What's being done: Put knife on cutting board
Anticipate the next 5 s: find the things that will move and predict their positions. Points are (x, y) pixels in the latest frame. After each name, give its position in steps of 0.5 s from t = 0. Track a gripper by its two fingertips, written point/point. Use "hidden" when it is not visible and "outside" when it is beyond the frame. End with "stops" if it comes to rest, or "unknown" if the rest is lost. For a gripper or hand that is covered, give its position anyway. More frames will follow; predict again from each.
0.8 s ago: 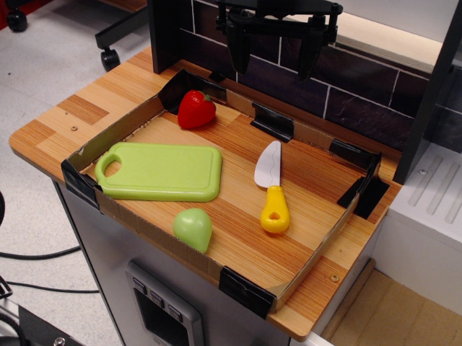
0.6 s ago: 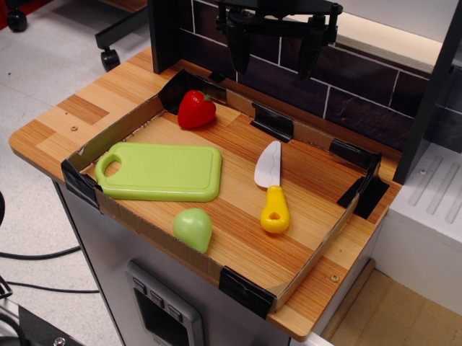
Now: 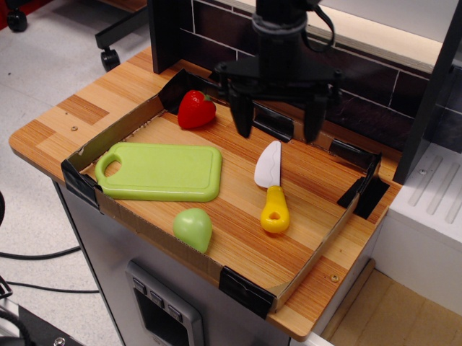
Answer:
toy knife with yellow handle: (273, 188) (273, 188) (273, 188) (275, 189) (278, 189) (284, 163) (259, 151) (214, 143) (189, 138) (170, 144) (169, 153)
black robot gripper: (245, 137)/(310, 142) (245, 167)/(309, 170) (241, 198)/(303, 202) (249, 205)/(300, 210) (256, 211)/(296, 218) (268, 189)/(307, 191) (263, 182)/(293, 171) (236, 171)/(254, 151) (213, 160)/(227, 139) (194, 160)/(208, 138) (192, 156)/(214, 127)

